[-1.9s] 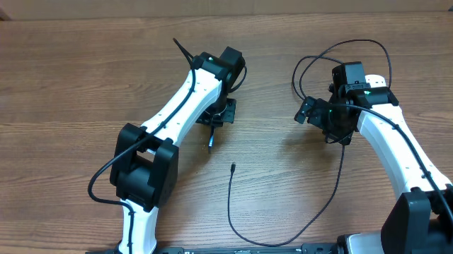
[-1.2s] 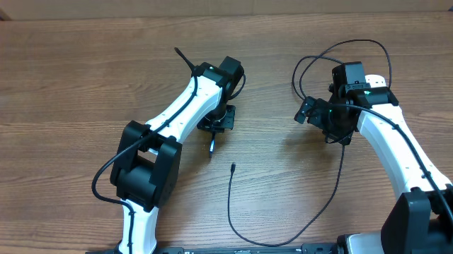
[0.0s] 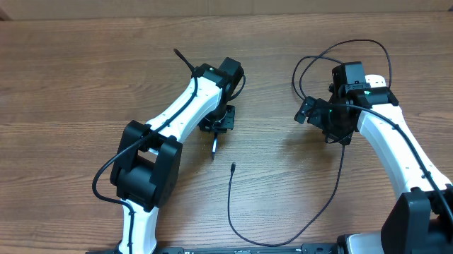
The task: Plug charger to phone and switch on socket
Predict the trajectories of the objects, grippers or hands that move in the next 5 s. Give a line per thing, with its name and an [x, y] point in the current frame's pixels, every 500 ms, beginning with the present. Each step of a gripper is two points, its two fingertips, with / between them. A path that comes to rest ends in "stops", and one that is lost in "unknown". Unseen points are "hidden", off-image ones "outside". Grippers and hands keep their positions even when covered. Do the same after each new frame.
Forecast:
blue Galaxy smartphone: [216, 134] [216, 135] [215, 134] [215, 133] [219, 126] [228, 116] [227, 115] [221, 114] stops
robot's left gripper: [211, 130]/[218, 131] [209, 132]/[218, 133] [209, 133]/[218, 134] [213, 135]/[213, 135] [225, 132]/[226, 132] [234, 117]/[234, 117] [229, 120]/[229, 120] stops
robot's right gripper: [297, 118]/[327, 133] [297, 118]/[327, 133] [297, 118]/[327, 133] [297, 118]/[327, 133] [297, 118]/[327, 133] [297, 118]/[327, 133] [297, 118]/[327, 133] [294, 109]/[323, 124] [288, 121]/[288, 122] [269, 130]/[271, 130] [247, 147]/[262, 151]

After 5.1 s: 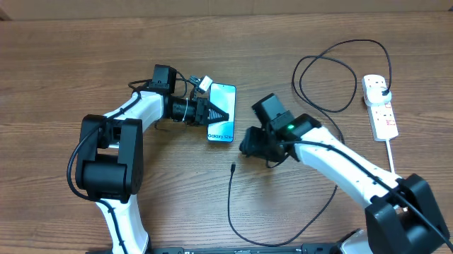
robot's right gripper: [241, 148]/[257, 152] [228, 160]/[246, 163] [224, 159]/[246, 163] [224, 163]/[248, 167] [223, 166]/[244, 170] [223, 174]/[237, 176] [230, 176]/[238, 178] [232, 177]/[236, 178] [229, 175]/[236, 177] [231, 176]/[234, 176] [231, 175]/[231, 175]

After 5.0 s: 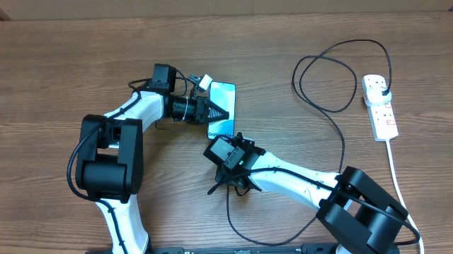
blue Galaxy smartphone: [222, 111] [222, 111] [222, 111] [222, 111] [214, 109] [209, 106] stops
robot's left gripper: [228, 115]/[228, 115] [228, 115]/[228, 115] [228, 115]/[228, 115] [229, 116]/[229, 116] [218, 112]/[218, 112] stops
robot's right gripper: [231, 175]/[231, 175] [230, 175]/[230, 175] [229, 174]/[231, 175] [232, 177]/[232, 177] [216, 169]/[216, 169] [204, 173]/[204, 173] [211, 162]/[211, 162] [212, 155]/[212, 155] stops

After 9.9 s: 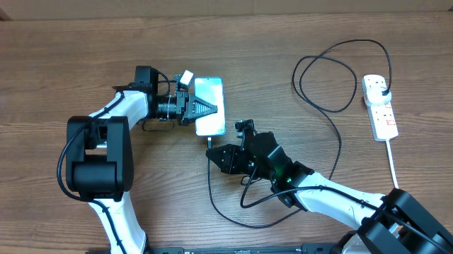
robot's right gripper: [209, 153]/[209, 153] [210, 152]/[210, 152] [211, 151]/[211, 151] [209, 154]/[209, 154] [211, 152]/[211, 152] [212, 151]/[212, 151] [213, 151]/[213, 151] [216, 150]/[216, 150] [220, 148]/[220, 148] [218, 152]/[218, 152] [212, 148]/[212, 148]

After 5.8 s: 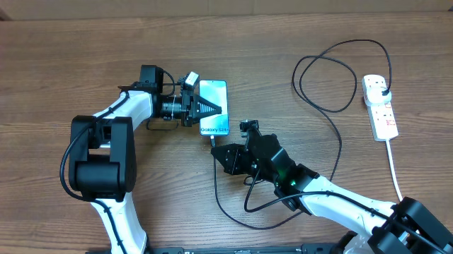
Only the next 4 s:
robot's right gripper: [214, 150]/[214, 150] [216, 149]/[216, 149] [216, 148]/[216, 148] [219, 146]/[219, 146] [220, 145]/[220, 145] [220, 144]/[220, 144] [220, 142]/[220, 142] [220, 142]/[220, 142] [228, 154]/[228, 154]

